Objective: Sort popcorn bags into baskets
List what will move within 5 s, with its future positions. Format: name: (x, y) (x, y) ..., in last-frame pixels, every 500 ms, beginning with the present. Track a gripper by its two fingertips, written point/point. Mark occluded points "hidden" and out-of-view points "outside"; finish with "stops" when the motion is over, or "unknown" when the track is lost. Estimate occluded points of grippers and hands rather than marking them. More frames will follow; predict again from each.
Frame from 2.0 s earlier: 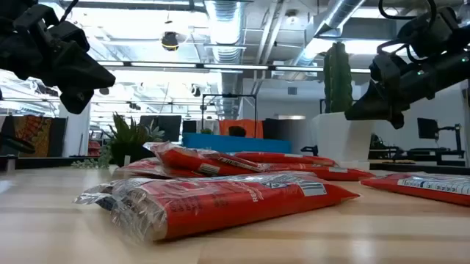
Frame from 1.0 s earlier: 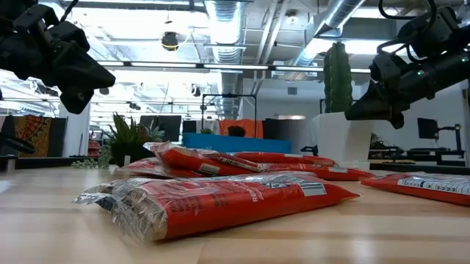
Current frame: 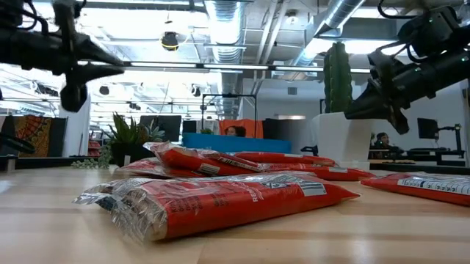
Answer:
red popcorn bag: (200, 161) (200, 161) (200, 161) (201, 152) (205, 132) (209, 111) (211, 81) (210, 90) (239, 115) (246, 129) hidden
red popcorn bag: (231, 162) (231, 162) (231, 162) (235, 158) (248, 149) (260, 139) (271, 143) (254, 169) stops
red popcorn bag: (282, 159) (282, 159) (282, 159) (288, 159) (304, 158) (320, 158) (341, 164) (347, 164) stops
red popcorn bag: (319, 172) (319, 172) (319, 172) (323, 172) (331, 172) (339, 172) (348, 173) stops
robot's left gripper: (125, 64)/(125, 60) (146, 43)/(145, 16) (152, 117)/(166, 101) (168, 151)/(184, 133) (171, 177)/(180, 169) (184, 122)/(185, 121) (196, 70)/(196, 70) (204, 83)/(204, 82) (233, 108)/(233, 108) (242, 125)/(243, 124) (241, 127)/(253, 115)
robot's right gripper: (344, 111)/(346, 116) (346, 113)/(349, 119) (348, 109)/(351, 118) (348, 104)/(356, 127) stops

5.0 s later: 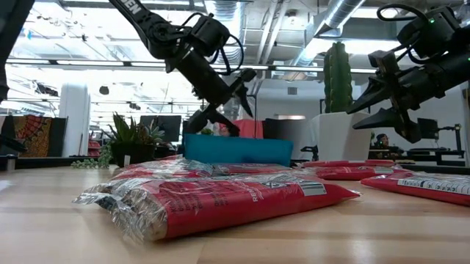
red popcorn bag: (163, 170) (163, 170) (172, 170) (182, 170) (191, 169) (203, 168) (207, 169) (204, 170) (201, 170) (196, 171) (191, 172)
robot's left gripper: (241, 127)/(253, 115) (203, 89)/(218, 73) (119, 108)/(145, 94) (126, 165)/(156, 145) (154, 197)/(173, 183) (182, 174)/(182, 174) (180, 162)/(180, 162) (175, 166)/(175, 166) (169, 170)/(183, 161) (158, 180)/(190, 157) (165, 175)/(184, 162)
robot's right gripper: (347, 111)/(353, 126) (347, 111)/(354, 127) (350, 117)/(357, 132) (352, 119)/(359, 134) (352, 120)/(359, 135) (349, 113)/(355, 127) (345, 120)/(349, 133) (306, 139)/(310, 146) (275, 179)/(277, 181) (243, 181)/(244, 182) (221, 170)/(222, 171)

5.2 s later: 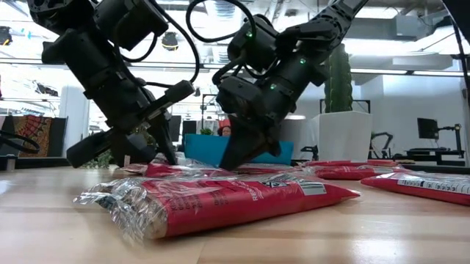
red popcorn bag: (189, 172) (197, 153) (204, 134) (211, 115) (216, 133) (215, 139) hidden hidden hidden hidden hidden
red popcorn bag: (162, 169) (162, 169) (162, 169) (162, 169) (162, 169) (162, 169) (162, 169) (162, 169) (170, 169) (191, 169) (198, 168)
robot's left gripper: (172, 169)/(177, 166) (186, 137)/(186, 137) (208, 62)/(208, 62) (204, 109)/(204, 109) (203, 132)/(205, 131) (204, 132)/(206, 130) (202, 124)/(213, 113) (157, 110)/(171, 100) (144, 149)/(164, 138) (153, 182)/(173, 171) (166, 185)/(166, 184)
robot's right gripper: (221, 169)/(222, 170) (260, 115)/(261, 116) (296, 27)/(296, 28) (324, 25)/(324, 26) (322, 32)/(322, 33) (322, 32)/(323, 34) (322, 32)/(322, 33) (322, 30)/(323, 32) (316, 46)/(317, 48) stops

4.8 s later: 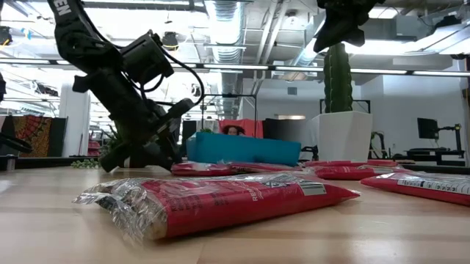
red popcorn bag: (203, 169) (189, 166) (204, 127) (204, 125) (215, 95) (231, 90) (251, 118) hidden hidden hidden hidden
robot's left gripper: (162, 187)/(164, 186) (165, 159)/(165, 159) (192, 104)/(192, 104) (187, 117)/(187, 117) (201, 77)/(201, 77) (211, 78)/(211, 78) (242, 108)/(242, 108) (254, 125)/(254, 125) (253, 129)/(257, 126) (258, 126)/(268, 111) (248, 95)/(249, 94)
robot's right gripper: (314, 49)/(315, 51) (311, 46)/(311, 47) (305, 48)/(306, 49) (303, 51)/(304, 52) stops

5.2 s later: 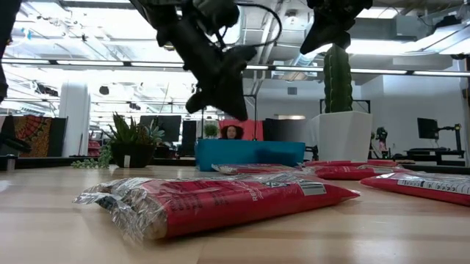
red popcorn bag: (256, 169) (256, 169) (256, 169) (256, 169) (256, 169) (251, 170) (226, 170) (222, 170) (222, 170) (203, 172) (193, 172)
red popcorn bag: (347, 164) (347, 164) (347, 164) (347, 164) (342, 164) (330, 165) (300, 166) (297, 166) (297, 166) (304, 166) (307, 166)
red popcorn bag: (351, 173) (351, 173) (351, 173) (351, 173) (351, 173) (346, 174) (325, 177) stops
robot's left gripper: (247, 119)/(247, 119) (227, 156)/(227, 156) (222, 154)/(222, 154) (225, 105)/(225, 105) (210, 48)/(210, 48) (195, 39)/(195, 39) (172, 34)/(173, 33) (169, 102)/(183, 89) (151, 140)/(169, 125) (147, 149)/(167, 134) (141, 172)/(163, 156)
robot's right gripper: (301, 51)/(301, 52) (301, 51)/(302, 52) (302, 51)/(302, 53) (335, 84)/(335, 85) (377, 149)/(377, 149) (367, 167)/(367, 167) (327, 157)/(328, 158) (290, 122)/(290, 122) (255, 150)/(255, 150) (232, 169)/(232, 169) (227, 162)/(227, 163)

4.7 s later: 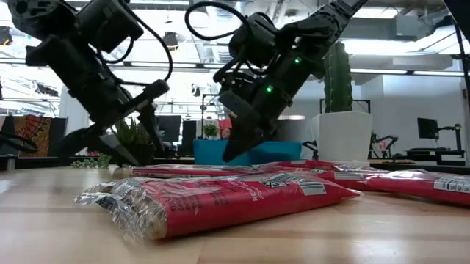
red popcorn bag: (194, 172) (193, 172) (197, 169) (198, 160) (205, 110) (216, 89) (222, 108) (221, 128) (220, 133) hidden hidden
robot's left gripper: (143, 165)/(165, 149) (153, 178)/(174, 161) (165, 181)/(177, 170) (178, 156)/(178, 155) (185, 89)/(185, 89) (201, 69)/(201, 69) (217, 93)/(217, 93) (218, 118)/(218, 118) (221, 120)/(220, 120) (223, 118)/(223, 118) (224, 55)/(226, 37)
robot's right gripper: (224, 160)/(225, 160) (228, 164)/(229, 164) (224, 175)/(224, 175) (235, 116)/(236, 116) (265, 56)/(265, 56) (270, 61)/(271, 62) (279, 68)/(280, 69) (280, 68)/(281, 69) (280, 68)/(281, 69) (281, 69)/(281, 69) (345, 124)/(345, 124)

